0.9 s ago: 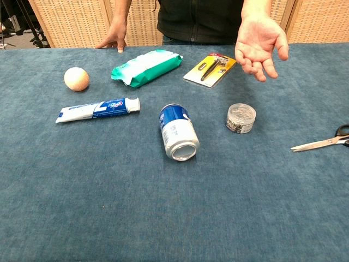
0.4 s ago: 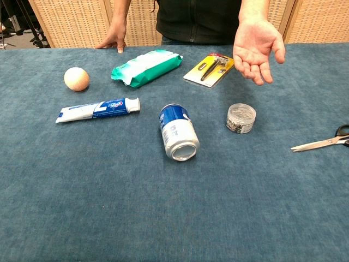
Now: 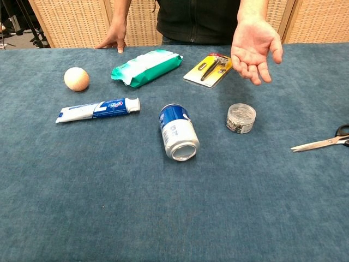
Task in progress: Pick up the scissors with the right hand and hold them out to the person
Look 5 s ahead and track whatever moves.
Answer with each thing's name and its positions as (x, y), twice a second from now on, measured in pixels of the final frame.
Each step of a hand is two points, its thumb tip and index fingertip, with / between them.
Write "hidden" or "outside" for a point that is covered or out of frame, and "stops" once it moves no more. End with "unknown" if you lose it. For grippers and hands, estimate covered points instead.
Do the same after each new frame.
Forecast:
black-fingered robot hand: outside (348, 123)/(347, 105) (348, 131)/(340, 113) (348, 136)/(339, 117) (348, 138)/(337, 119) (348, 138)/(337, 119) (348, 140)/(345, 125) stops

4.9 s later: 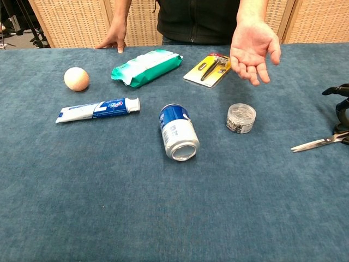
black-handled scissors: (330, 139) (330, 139) (331, 139) (332, 140) (342, 133) (345, 106) (326, 74) (275, 49) (234, 46) (222, 52) (229, 45)
black-fingered robot hand: (348, 140)/(345, 127) (348, 140)/(344, 128) (348, 141)/(344, 130) (348, 140)/(345, 129) (348, 129)/(348, 118) (348, 106)/(348, 95) (348, 79)/(345, 68) (312, 56)/(307, 44) (268, 53)/(264, 42) (253, 58)/(249, 47) (262, 51)/(258, 40)
human hand on the right: (276, 64)/(267, 82) (275, 65)/(266, 83) (275, 66)/(266, 84) (276, 66)/(266, 84) (277, 66)/(268, 84) (278, 66)/(269, 84) (279, 65)/(270, 84) (277, 63)/(270, 83) (274, 62)/(268, 81) (274, 59)/(266, 76) (277, 55)/(268, 69)

